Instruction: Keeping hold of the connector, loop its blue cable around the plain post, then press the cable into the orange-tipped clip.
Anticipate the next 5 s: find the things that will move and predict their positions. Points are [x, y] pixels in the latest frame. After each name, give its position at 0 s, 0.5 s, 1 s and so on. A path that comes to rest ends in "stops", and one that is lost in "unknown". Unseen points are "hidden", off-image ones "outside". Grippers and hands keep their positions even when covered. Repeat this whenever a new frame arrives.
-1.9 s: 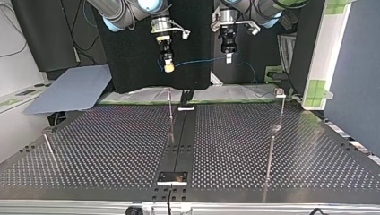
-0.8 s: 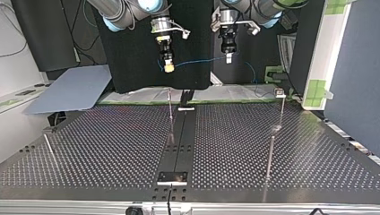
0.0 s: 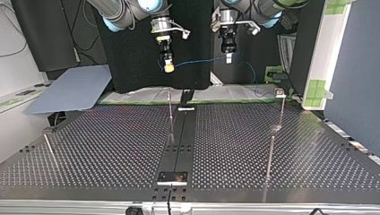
blue cable with connector: [217, 59] [217, 59] [217, 59] [217, 59] [217, 59] [218, 58] [218, 57] [218, 56] [218, 55] [220, 64] [221, 76]
robot's left gripper: [229, 62] [229, 62] [229, 62] [229, 62] [229, 62] [229, 62] [229, 61] [229, 61] [229, 61] [231, 66] [236, 75]
robot's right gripper: [170, 68] [170, 68] [170, 68] [170, 68] [170, 68] [170, 68] [173, 61] [173, 61] [173, 61] [171, 71] [173, 89]

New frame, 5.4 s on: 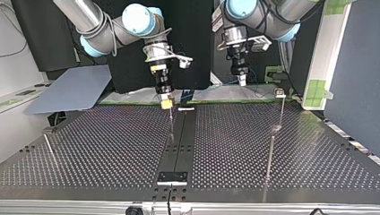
blue cable with connector: [222, 85] [227, 98] [235, 112] [242, 132] [248, 148] [253, 157] [250, 159] [247, 157] [243, 153] [241, 147] [239, 140]
robot's left gripper: [243, 85] [257, 99] [287, 115] [309, 139] [313, 162] [326, 174] [317, 170] [298, 163] [285, 155] [282, 155] [274, 151]
robot's right gripper: [168, 104] [155, 115] [150, 121] [150, 132] [151, 139] [154, 140] [157, 136] [159, 129] [159, 120] [162, 113] [174, 102]

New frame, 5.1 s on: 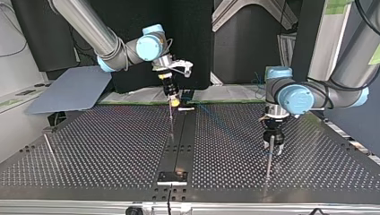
blue cable with connector: [239, 139] [243, 133] [240, 130] [238, 130] [235, 131] [233, 131] [234, 133] stops
robot's left gripper: [274, 150] [270, 149] [269, 149] [268, 148] [268, 148] [269, 148] [267, 147] stops
robot's right gripper: [176, 101] [184, 87] [179, 80] [171, 73] [164, 65] [159, 68] [156, 65] [151, 66] [144, 76] [145, 77] [148, 71]

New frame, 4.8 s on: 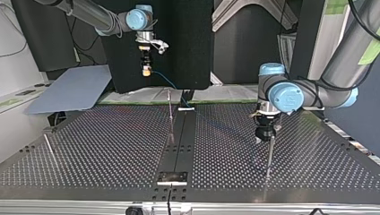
robot's left gripper: [265, 146] [268, 143] [276, 138] [292, 139] [284, 140] [280, 131] [277, 125] [277, 122] [301, 135] [297, 141] [269, 142]

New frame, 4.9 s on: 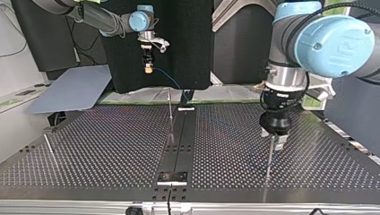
robot's left gripper: [274, 142] [275, 146] [285, 135] [285, 112] [290, 109] [289, 109] [267, 117] [239, 135] [222, 141] [228, 147] [239, 146]

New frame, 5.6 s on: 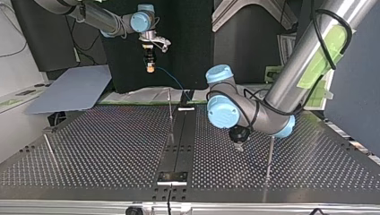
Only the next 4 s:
robot's left gripper: [244, 145] [239, 136] [237, 134] [227, 124] [219, 121] [207, 114] [196, 100] [189, 84] [180, 82]

